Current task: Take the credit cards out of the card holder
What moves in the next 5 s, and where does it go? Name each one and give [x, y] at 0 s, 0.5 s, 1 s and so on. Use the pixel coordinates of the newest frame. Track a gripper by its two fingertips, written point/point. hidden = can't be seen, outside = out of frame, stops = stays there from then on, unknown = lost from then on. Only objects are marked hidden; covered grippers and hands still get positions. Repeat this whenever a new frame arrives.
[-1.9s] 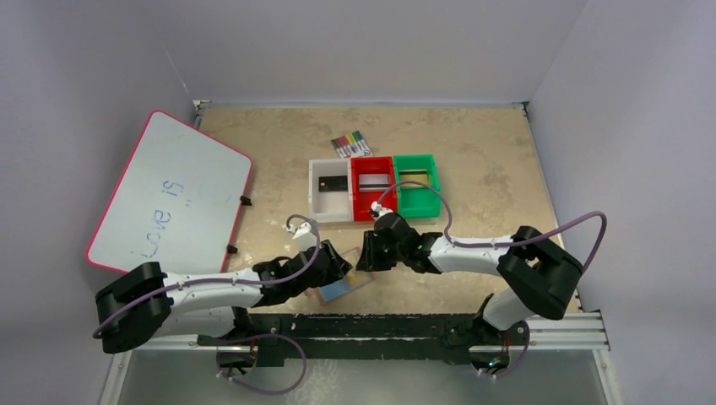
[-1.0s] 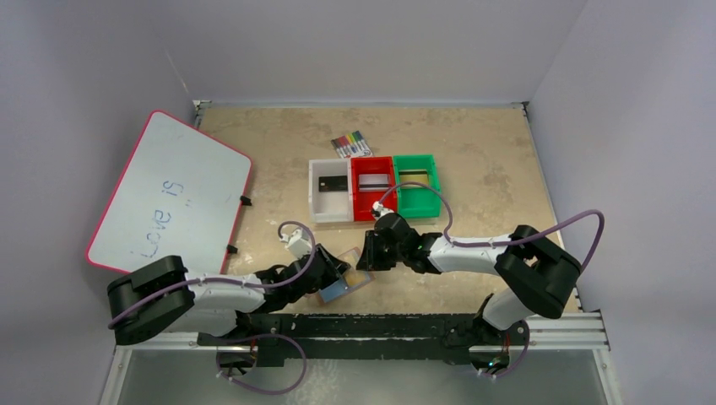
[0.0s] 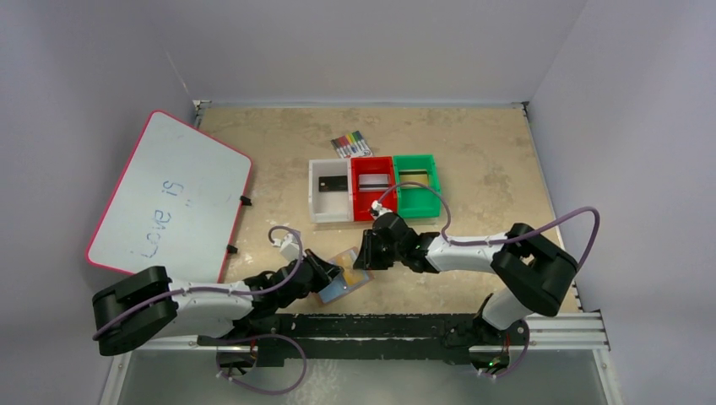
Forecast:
gold credit card: [348, 270] [345, 271] [343, 272] [342, 272] [337, 272] [335, 264] [332, 263] [339, 255] [348, 253] [355, 258] [355, 255]
robot's left gripper: [341, 268]/[342, 267] [335, 271]/[335, 271] [333, 273]/[336, 271] [337, 271]/[338, 270] [332, 271]/[333, 271] [331, 262]/[331, 262] [328, 261]/[328, 260] [334, 249]/[335, 249] [342, 252]/[342, 252] [350, 257]/[351, 257] [348, 253]/[349, 254]
robot's right gripper: [355, 266]/[360, 266] [354, 265]/[359, 265] [353, 265]/[357, 264] [353, 265]/[357, 265] [353, 265]/[357, 264] [354, 263]/[361, 262] [354, 249]/[366, 248] [364, 244]/[381, 245] [360, 246]/[372, 243] [359, 249]/[361, 248] [359, 252]/[359, 252]

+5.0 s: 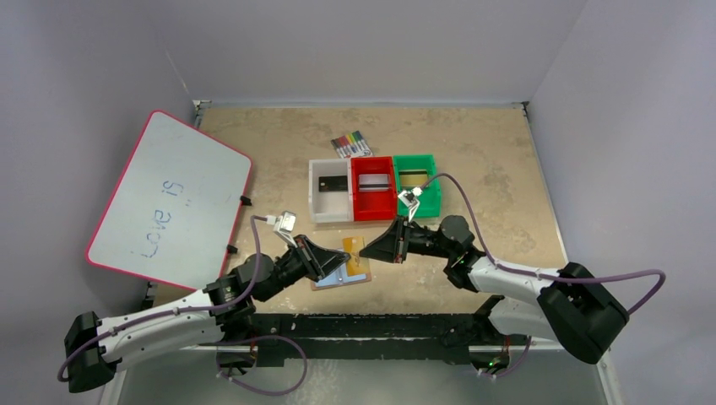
gold credit card: [355, 255] [357, 251] [364, 238] hidden hidden hidden hidden hidden hidden hidden hidden
robot's left gripper: [348, 253]/[349, 253] [346, 253]/[348, 253] [332, 252]/[342, 251] [321, 247]/[337, 245] [312, 245]/[330, 241] [303, 243]/[322, 239] [299, 244]/[318, 240] [294, 243]/[312, 238] [281, 240]/[298, 235] stops
robot's right gripper: [359, 252]/[359, 252] [360, 253]/[360, 253] [366, 240]/[366, 240] [399, 196]/[399, 196] [416, 175]/[416, 175] [420, 172]/[420, 172] [417, 176]/[417, 176] stops

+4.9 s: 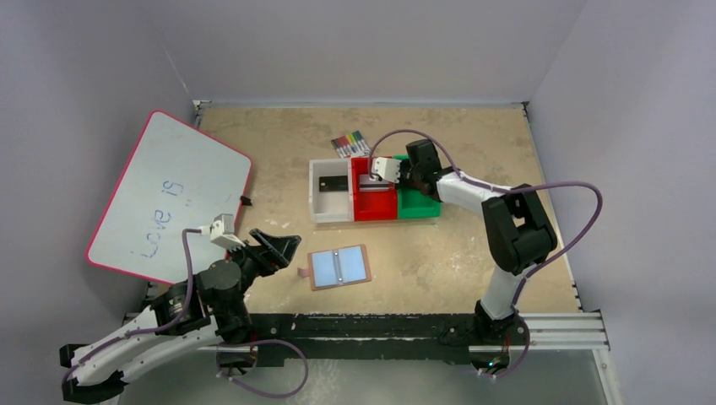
robot's left gripper: [280, 243]/[299, 237] [281, 243]/[299, 236] [282, 243]/[300, 237] [286, 248]/[307, 241] [289, 258]/[314, 250] [289, 265]/[314, 257] [291, 271]/[314, 264] [297, 271]/[317, 265] [301, 270]/[319, 266] [306, 268]/[325, 264] [292, 238]/[318, 230]
robot's right gripper: [412, 175]/[412, 173] [412, 177]/[412, 175] [412, 184]/[413, 178] [410, 155]/[418, 146] [388, 239]/[396, 239] [357, 255]/[364, 255] [352, 254]/[360, 254] [352, 258]/[359, 259] [342, 260]/[344, 260] [355, 254]/[356, 254] [375, 231]/[399, 231]

